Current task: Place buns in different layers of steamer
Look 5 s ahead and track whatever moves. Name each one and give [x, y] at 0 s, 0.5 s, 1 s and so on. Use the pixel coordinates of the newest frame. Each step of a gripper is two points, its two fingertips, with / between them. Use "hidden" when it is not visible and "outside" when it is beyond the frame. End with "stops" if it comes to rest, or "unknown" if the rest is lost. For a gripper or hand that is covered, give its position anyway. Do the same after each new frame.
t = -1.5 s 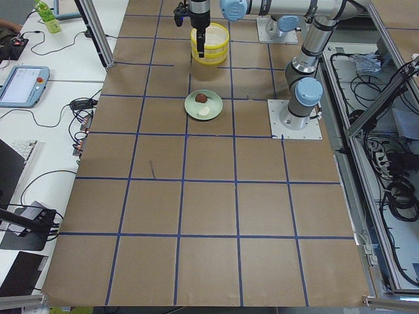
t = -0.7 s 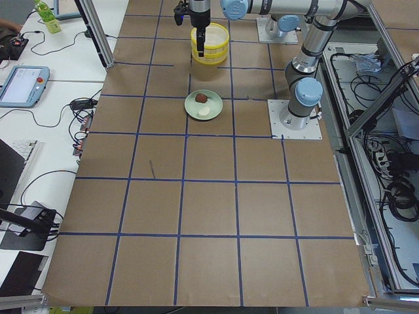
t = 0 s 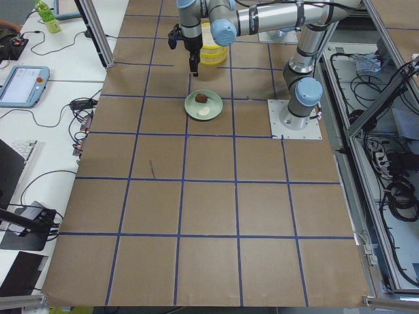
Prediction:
white bun: [204, 111] [204, 111] [204, 111] [204, 111] [203, 107] [199, 97] [195, 86] [192, 70] [192, 54] [195, 44] [196, 47]
yellow steamer layer: [210, 38] [210, 38] [210, 38] [210, 38] [210, 38] [210, 37] [210, 36] [208, 28] [206, 16] [204, 7] [204, 7]
left gripper: [195, 77]/[194, 69] [197, 95]/[195, 88] [199, 113]/[197, 106] [201, 117]/[199, 110] [201, 113]/[199, 106] [198, 100]/[197, 94] [195, 88]/[195, 83] [193, 71]/[193, 66] [194, 55]/[195, 50] [196, 45]/[198, 40] [195, 47]/[197, 41]

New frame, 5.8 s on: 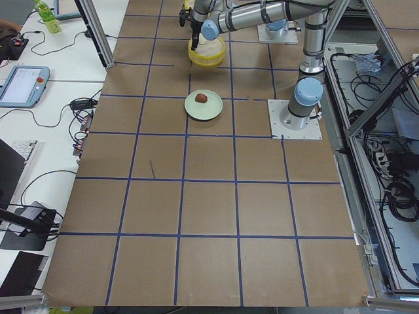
brown bun: [201, 98] [201, 98] [201, 98] [201, 98] [201, 99] [201, 99] [199, 95] [194, 86] [194, 72] [195, 58] [197, 50]
yellow steamer layer: [204, 7] [204, 18] [204, 29] [204, 35] [204, 37] [205, 38] stops
left gripper: [193, 50]/[196, 42] [193, 70]/[195, 62] [193, 90]/[194, 83] [194, 100]/[194, 94] [196, 101]/[196, 95] [199, 102]/[199, 96] [198, 97]/[198, 92] [194, 86]/[194, 82] [195, 72]/[195, 68] [196, 59]/[195, 54] [199, 51]/[198, 46]

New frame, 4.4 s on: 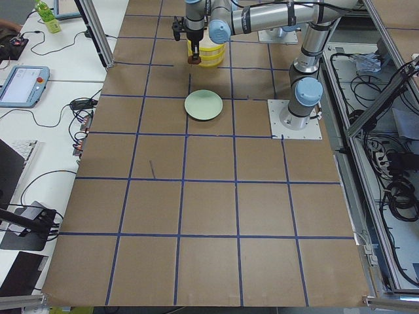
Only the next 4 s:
brown bun: [194, 60] [197, 51] [199, 43] [200, 36] [200, 32] [200, 28] [201, 41] [201, 45] [201, 45]
left gripper: [195, 60]/[195, 56] [198, 52]/[197, 47] [201, 44]/[200, 39] [204, 39]/[201, 33] [205, 38]/[200, 30] [207, 37]/[199, 27] [205, 38]/[200, 27] [202, 44]/[199, 34] [198, 55]/[197, 46]

